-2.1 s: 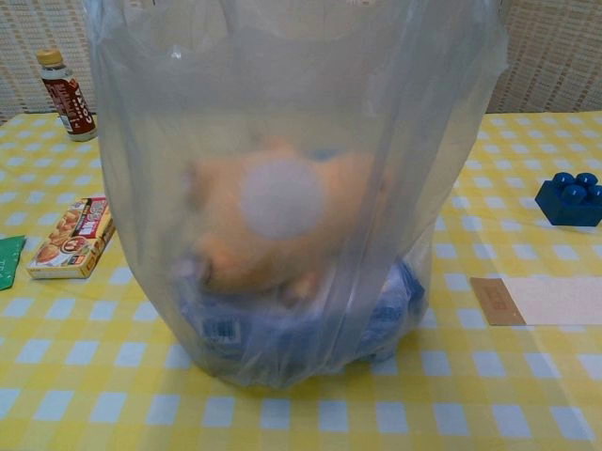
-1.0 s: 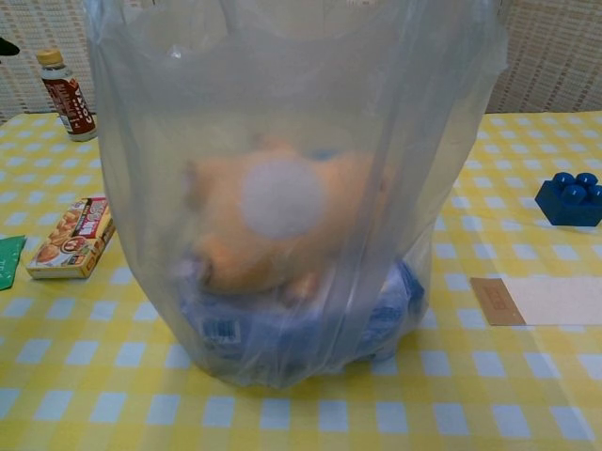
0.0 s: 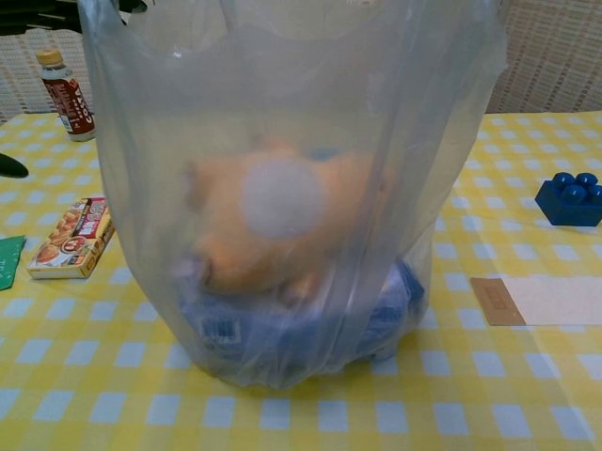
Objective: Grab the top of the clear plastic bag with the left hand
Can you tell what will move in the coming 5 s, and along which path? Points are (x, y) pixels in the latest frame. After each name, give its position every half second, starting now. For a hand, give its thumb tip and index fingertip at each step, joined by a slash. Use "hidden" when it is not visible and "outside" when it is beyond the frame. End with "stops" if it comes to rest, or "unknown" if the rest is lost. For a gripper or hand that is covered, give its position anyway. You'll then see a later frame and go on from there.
clear plastic bag: (293, 174) (293, 174) (298, 174) (301, 175) (297, 175) (294, 175) (295, 177) (301, 178) (306, 181) stops
left robot hand: (24, 172)/(152, 0) (53, 169)/(174, 0) (85, 179)/(211, 0) (117, 178)/(247, 1) (115, 177)/(241, 0) (122, 190)/(252, 3) (139, 198)/(283, 10) (152, 168)/(312, 2) (171, 145)/(344, 0) (199, 98)/(381, 0) (206, 13)/(390, 0)

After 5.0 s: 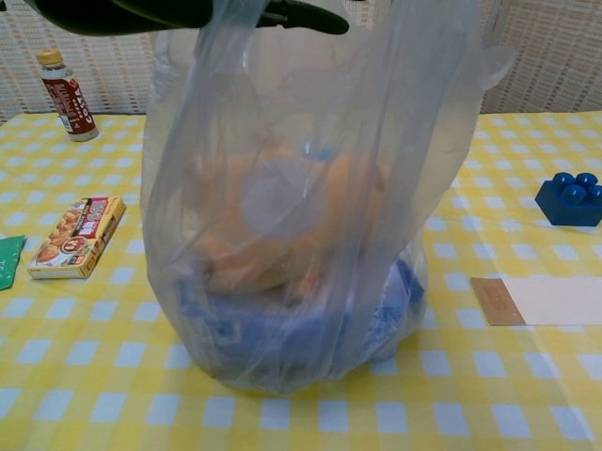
clear plastic bag: (308, 180) (309, 185) (316, 185) (326, 188) (336, 196) (344, 206) (356, 217) (366, 219) (372, 227) (372, 241) (372, 249)
left robot hand: (206, 13)/(390, 0) (284, 24)/(444, 0) (353, 5)/(501, 0) (412, 0)/(548, 0) (476, 0)/(585, 0) (535, 8)/(600, 0) (582, 15)/(600, 0) (600, 6)/(600, 0) (600, 11)/(600, 6) (600, 41)/(600, 26) (600, 73)/(600, 55)

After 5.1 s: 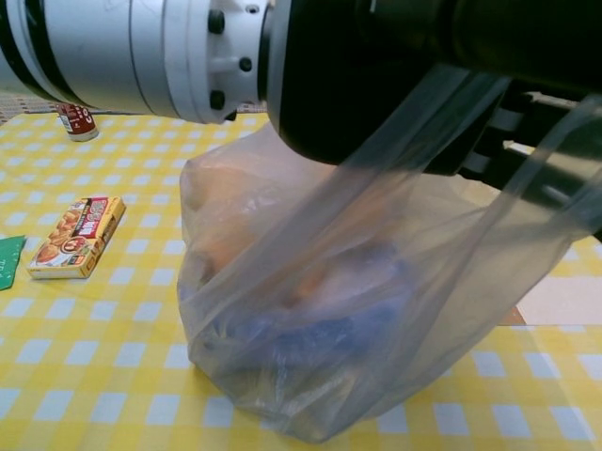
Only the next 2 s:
clear plastic bag: (372, 251) (356, 246) (314, 208) (299, 155) (311, 99)
orange plush toy: (285, 221) (285, 220) (286, 217) (292, 193) (304, 99)
blue pack of wipes: (301, 310) (301, 310) (301, 309) (301, 290) (310, 224)
left robot hand: (600, 80)/(600, 61) (600, 80)/(600, 85) (569, 5)/(428, 5) outside outside

